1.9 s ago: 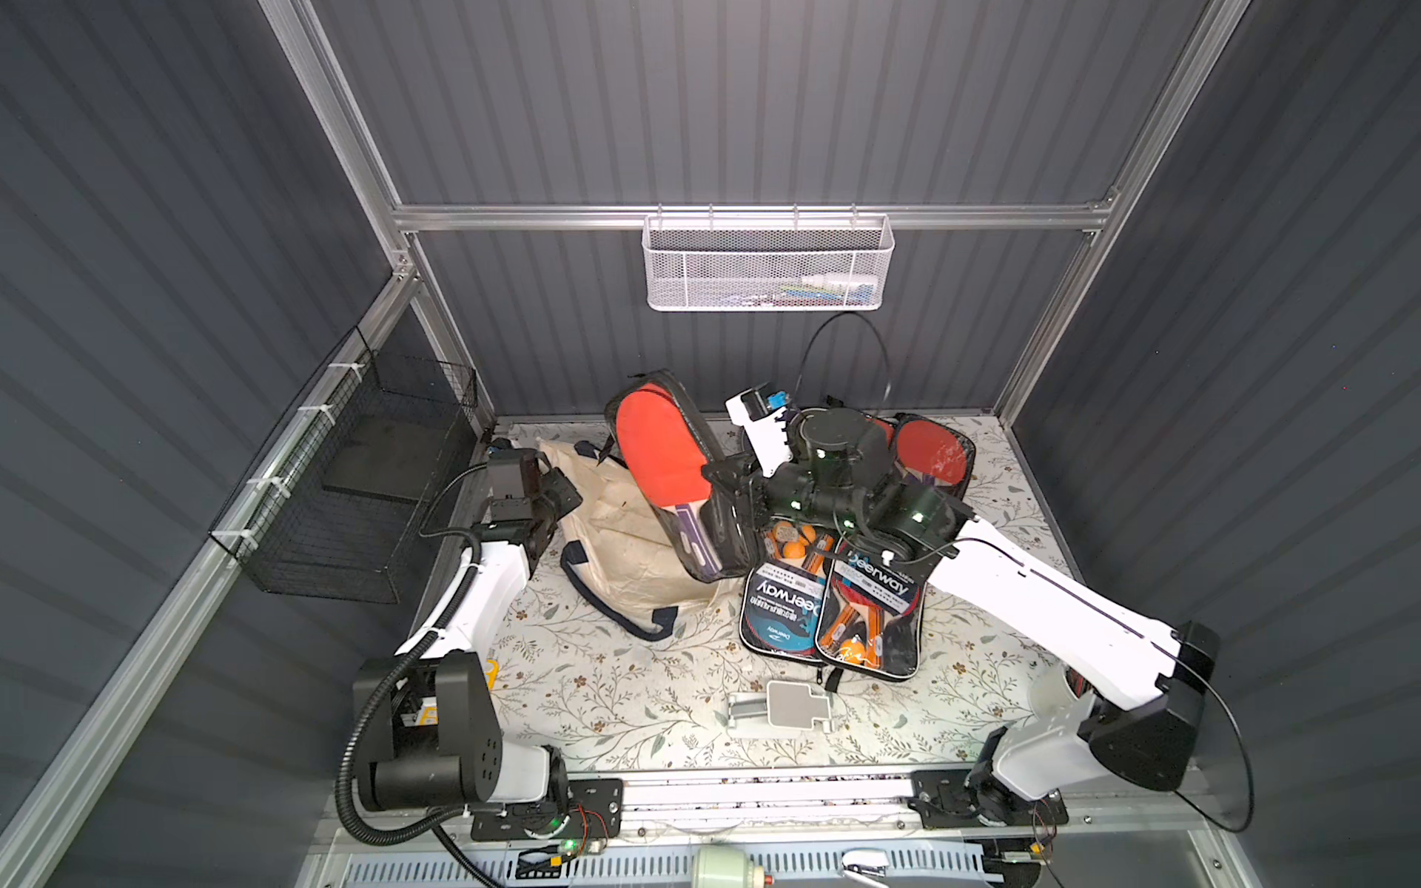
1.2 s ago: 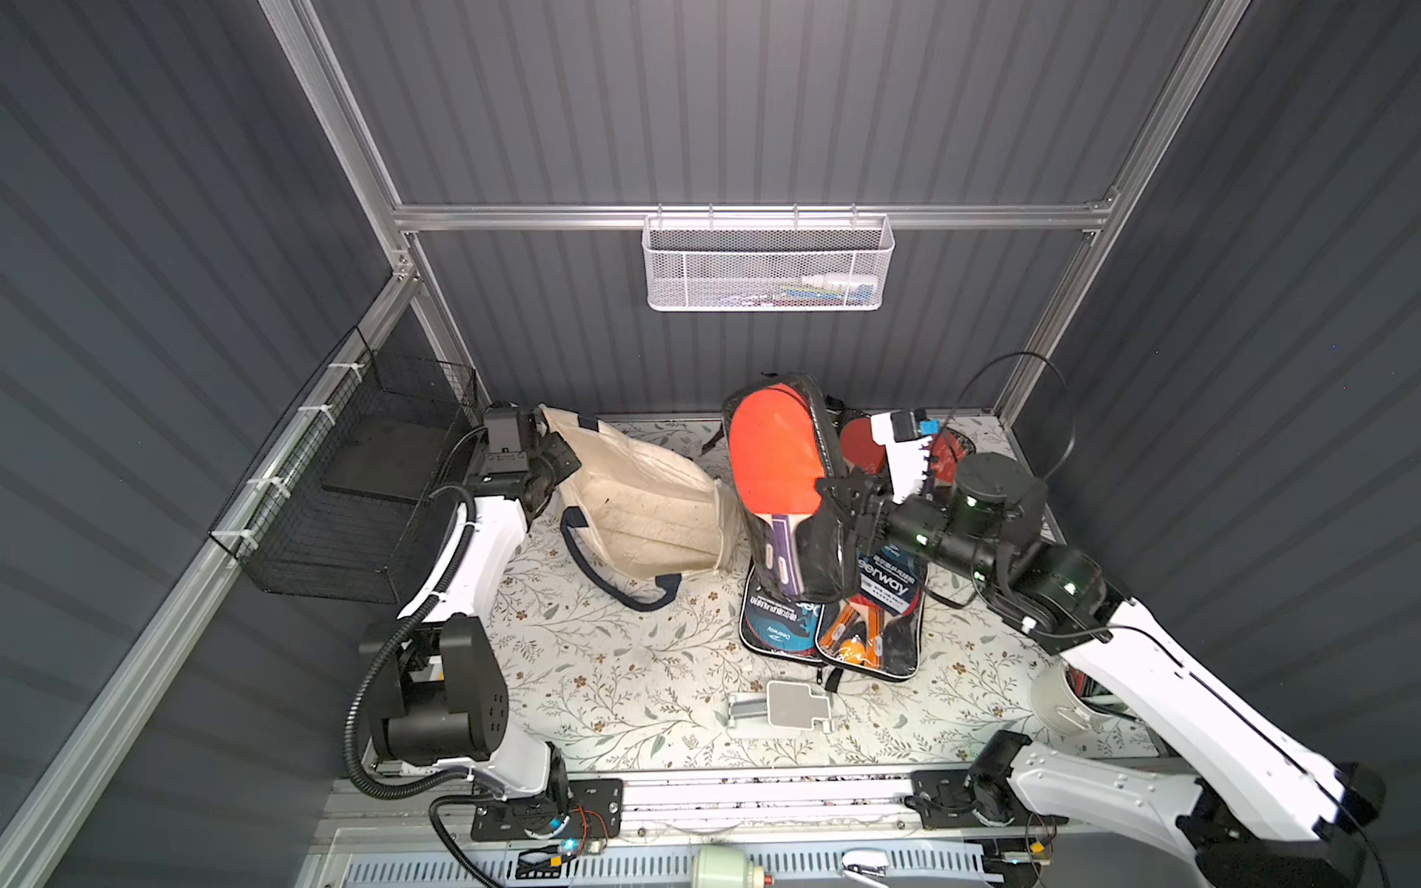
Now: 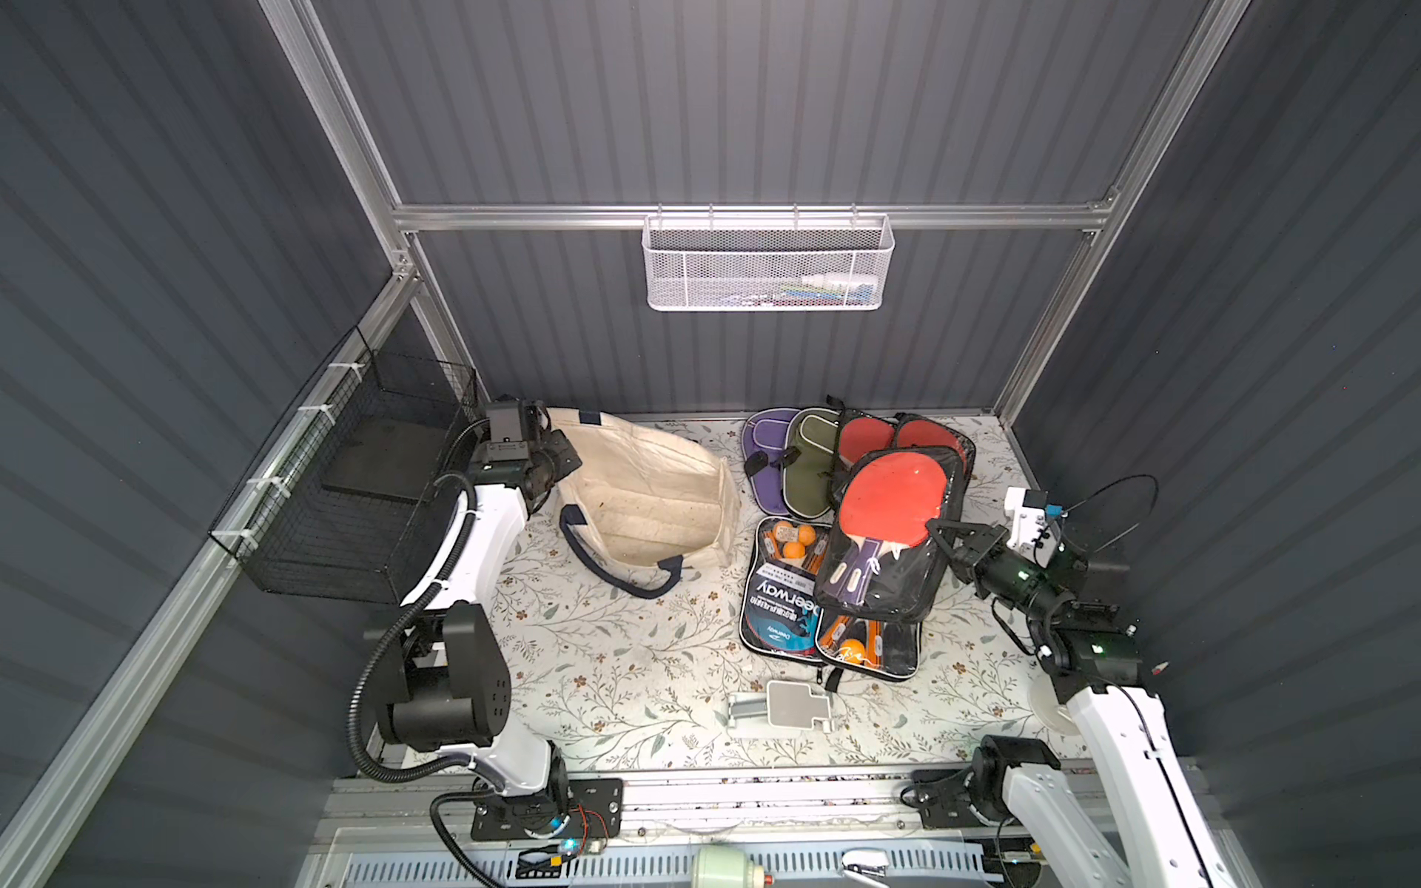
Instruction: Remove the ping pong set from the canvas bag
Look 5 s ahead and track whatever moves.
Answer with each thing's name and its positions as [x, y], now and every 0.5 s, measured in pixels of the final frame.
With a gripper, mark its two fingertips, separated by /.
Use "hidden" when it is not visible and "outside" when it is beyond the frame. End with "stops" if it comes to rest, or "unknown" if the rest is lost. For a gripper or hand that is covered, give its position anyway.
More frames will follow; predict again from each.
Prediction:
red paddle set in black-edged clear case: [890, 535] [898, 556] [903, 588] [911, 598] [915, 600] [919, 602] [924, 610] [932, 619] stops
robot's right gripper: [929, 526]/[929, 528] [936, 545]/[937, 547] [941, 574]/[942, 575] [944, 581]/[945, 583] [946, 574]/[958, 589] [947, 576]/[964, 595] [950, 576]/[978, 606] [953, 572]/[988, 608] [868, 528]/[913, 539] [739, 515]/[787, 507] [705, 527]/[734, 520]

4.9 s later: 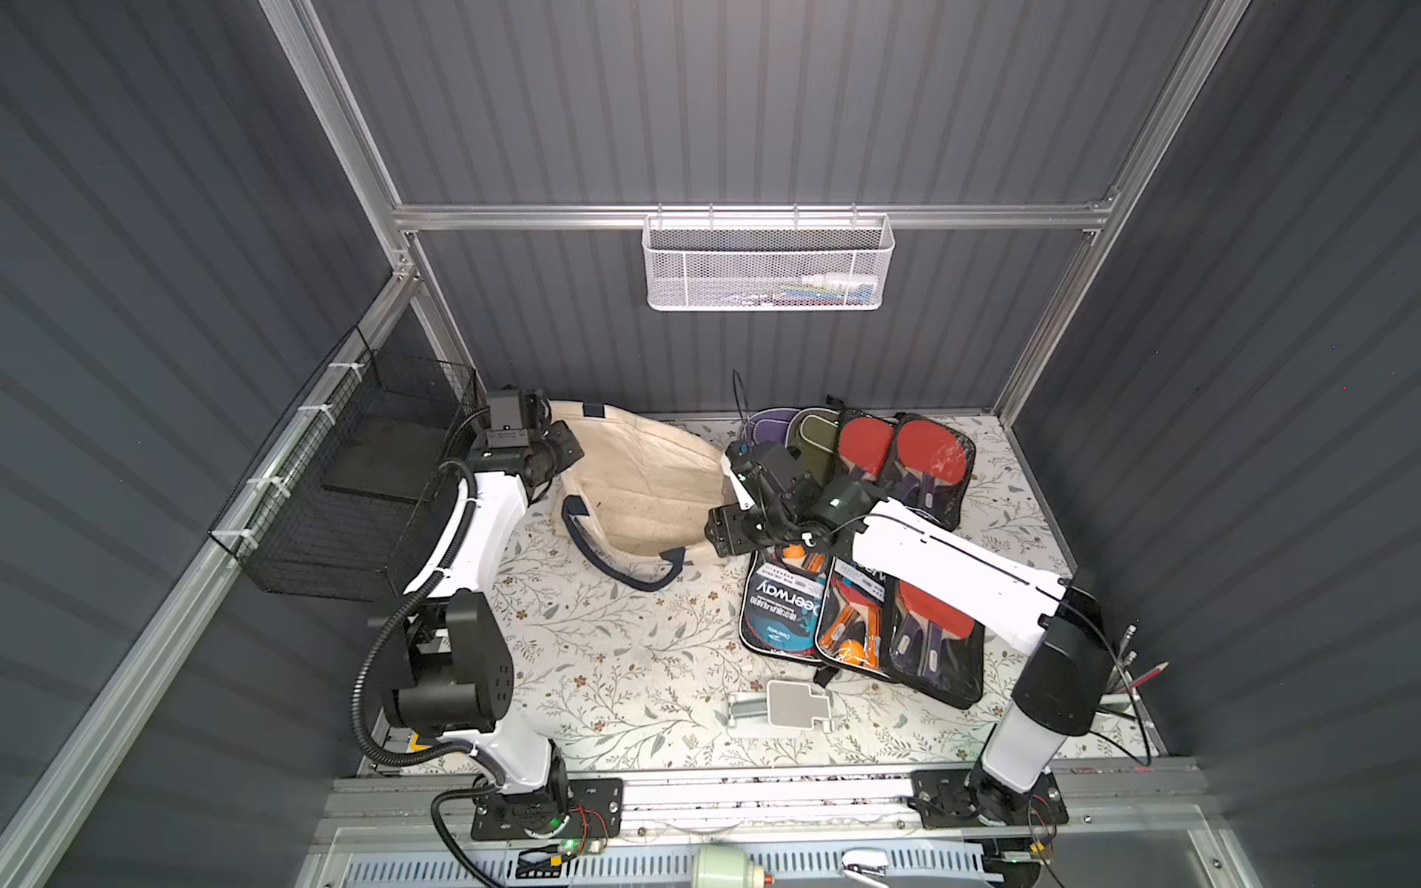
robot's left gripper: [564, 448]/[566, 447] [564, 448]/[566, 447] [564, 449]/[566, 448] [544, 459]/[589, 432] [537, 443]/[583, 415] [526, 433]/[579, 410] [498, 520]/[561, 499] [515, 593]/[575, 569] [538, 601]/[592, 576] [541, 586]/[591, 563] [534, 567]/[585, 547]
robot's right gripper: [704, 529]/[738, 520] [727, 485]/[727, 485] [719, 467]/[720, 467] [713, 463]/[727, 462] [706, 461]/[738, 460] [709, 452]/[759, 445] [804, 459]/[859, 452] [876, 507]/[933, 508] [888, 515]/[943, 522] [912, 522]/[962, 538] [943, 516]/[994, 539]

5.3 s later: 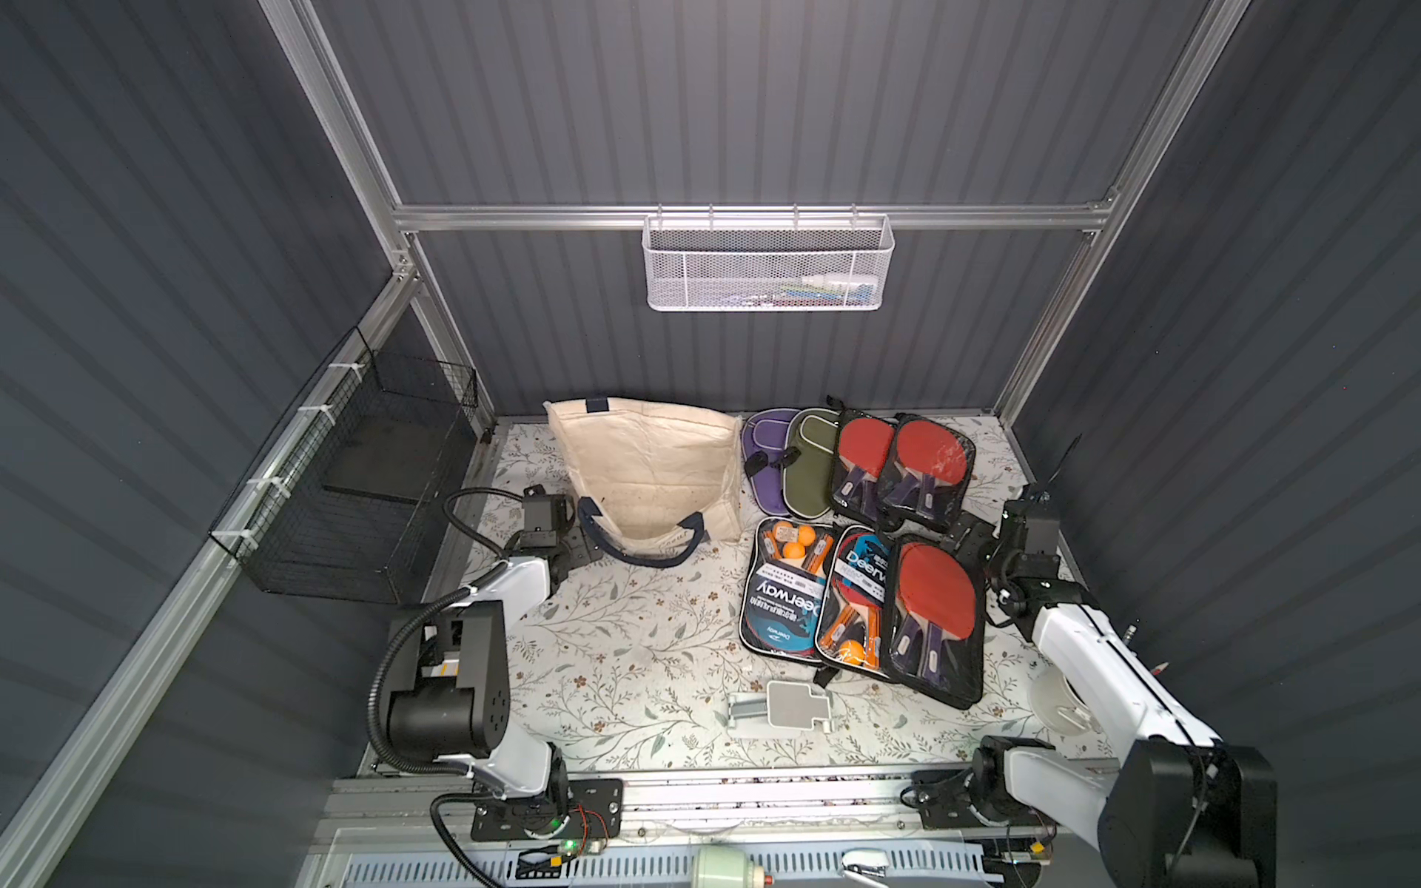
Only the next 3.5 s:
robot's right gripper: [955, 519]/[1006, 544] [960, 521]/[1011, 545] [957, 515]/[1009, 536] [950, 521]/[1002, 536] [943, 524]/[995, 535] [942, 524]/[995, 534] [926, 519]/[977, 522] [924, 522]/[975, 525]

